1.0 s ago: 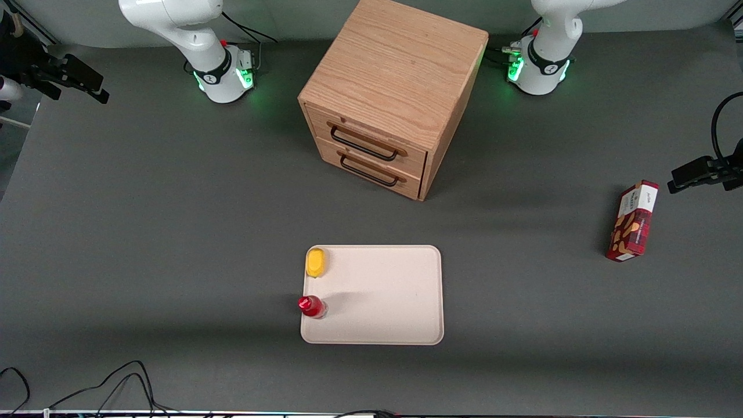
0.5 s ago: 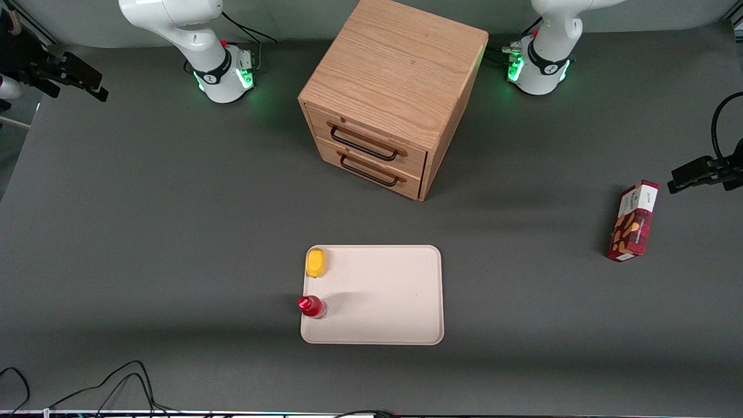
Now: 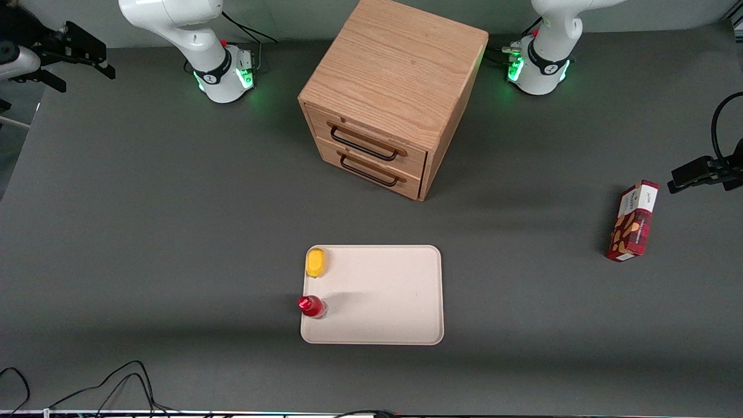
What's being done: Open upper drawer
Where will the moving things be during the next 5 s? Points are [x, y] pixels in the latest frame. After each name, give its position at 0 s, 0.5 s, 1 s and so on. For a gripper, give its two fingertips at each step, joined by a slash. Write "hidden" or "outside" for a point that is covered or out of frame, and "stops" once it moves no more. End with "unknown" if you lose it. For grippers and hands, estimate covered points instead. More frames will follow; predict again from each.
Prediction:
upper wooden drawer with black handle: [388, 103] [388, 103] [388, 103] [388, 103] [388, 103] [387, 105] [379, 119] [372, 133] [363, 150] [354, 168] [351, 174]
gripper: [68, 88]/[113, 76] [167, 104]/[197, 64] [274, 150]/[288, 109] [323, 167]/[336, 131] [344, 169]/[357, 136] [351, 174]/[364, 142] [349, 187]/[363, 155] [336, 210]/[352, 179] [322, 228]/[339, 199] [311, 246]/[328, 217] [306, 252]/[324, 222]

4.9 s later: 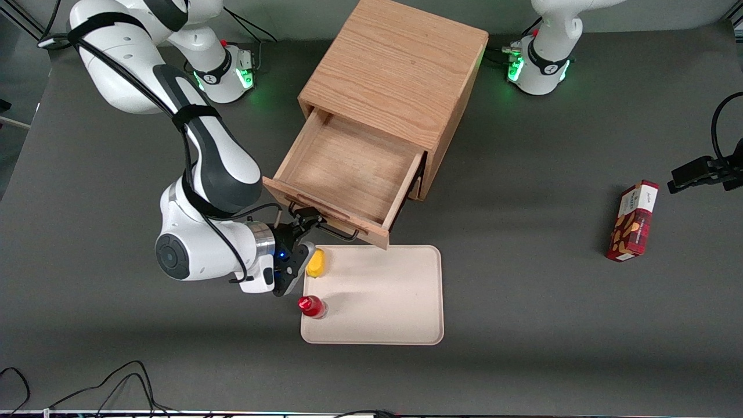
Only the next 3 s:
gripper: [307, 250]/[325, 221] [306, 258]/[324, 229] [301, 267]/[319, 238] [268, 266]/[291, 230] [166, 195]/[209, 160] [66, 73]/[120, 60] [97, 92]/[141, 89]

